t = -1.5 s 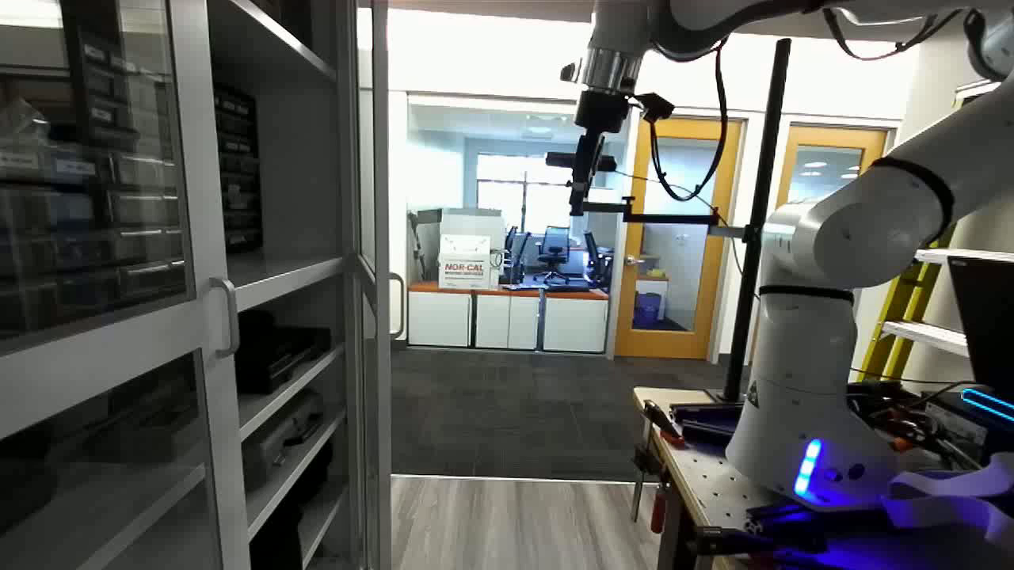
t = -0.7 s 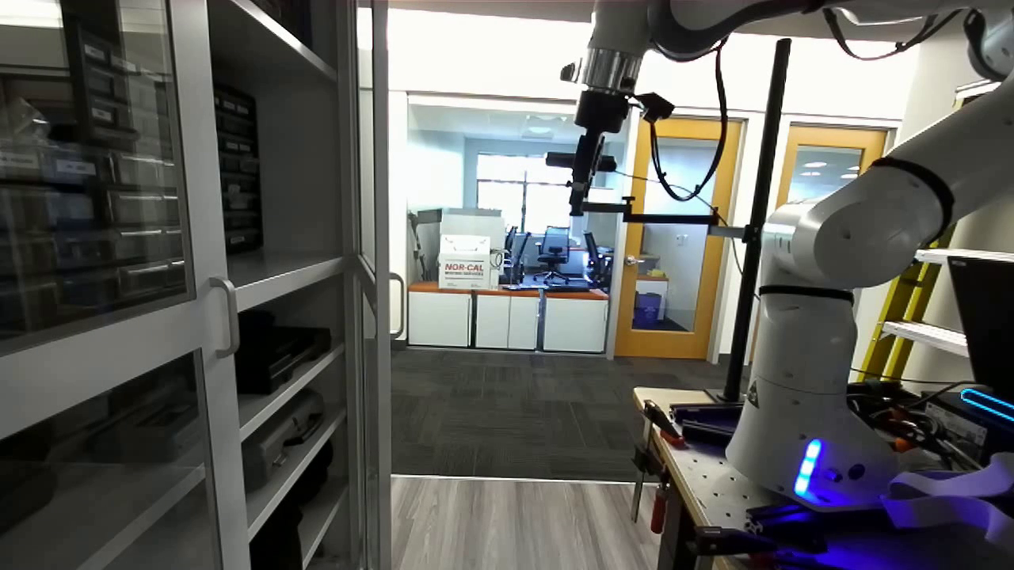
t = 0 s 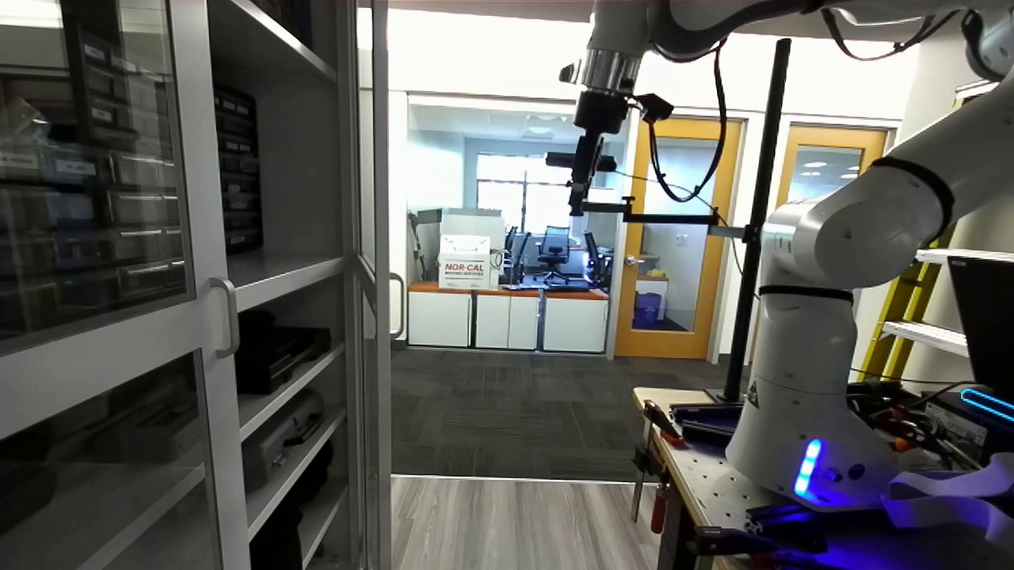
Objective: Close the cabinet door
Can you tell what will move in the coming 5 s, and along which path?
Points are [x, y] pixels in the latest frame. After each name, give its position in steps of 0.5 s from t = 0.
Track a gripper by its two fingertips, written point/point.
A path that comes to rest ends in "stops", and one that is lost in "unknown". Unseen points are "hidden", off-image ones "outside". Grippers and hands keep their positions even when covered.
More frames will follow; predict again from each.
gripper: [579, 196]/[573, 205] [552, 205]/[546, 213] [518, 223]/[515, 230] [505, 236]/[505, 243] [505, 237]/[504, 244] [492, 243]/[491, 252] [463, 252]/[464, 262] [437, 263]/[441, 274] [422, 271]/[428, 280] [417, 282]/[424, 291] [399, 291]/[405, 299]

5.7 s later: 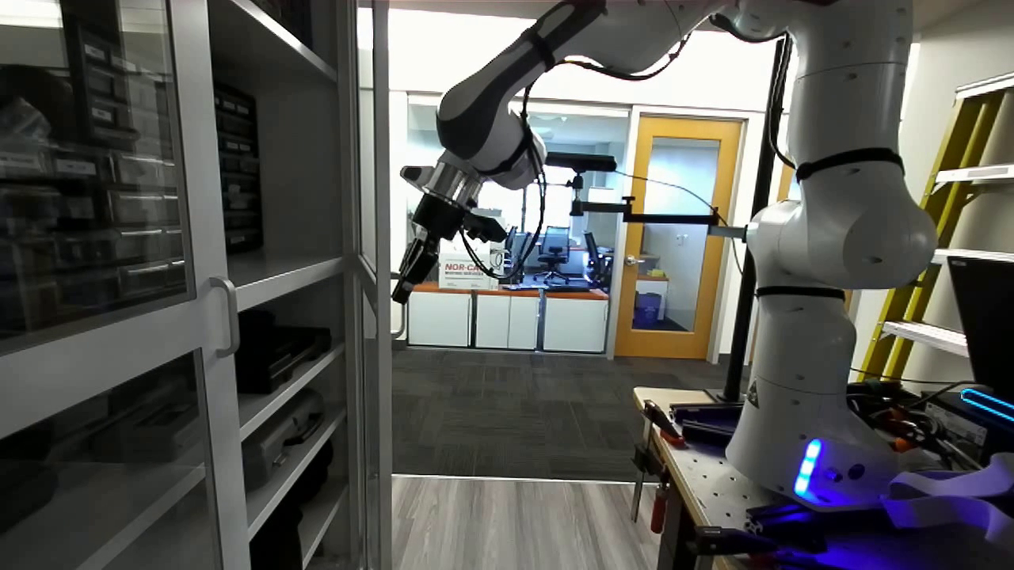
glass cabinet door with grey frame: [374, 293] [375, 293] [372, 293] [359, 292] [334, 290] [310, 288] [298, 288] stops
gripper: [398, 299]/[400, 302] [401, 300]/[402, 302] [396, 300]/[397, 302] [384, 300]/[385, 302] [342, 301]/[342, 303] [283, 300]/[281, 302] [257, 299]/[254, 301] [257, 299]/[252, 301] [259, 297]/[237, 304] [267, 287]/[235, 298] [292, 279]/[260, 290]

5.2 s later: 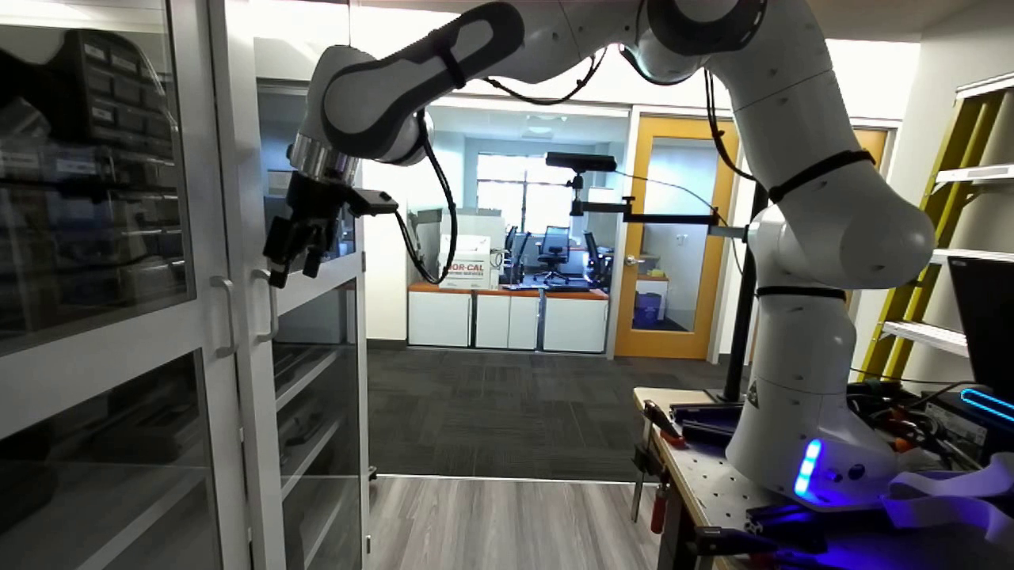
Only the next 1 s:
gripper: [307, 275]/[276, 286] [348, 264]/[319, 271] [387, 256]/[362, 261]

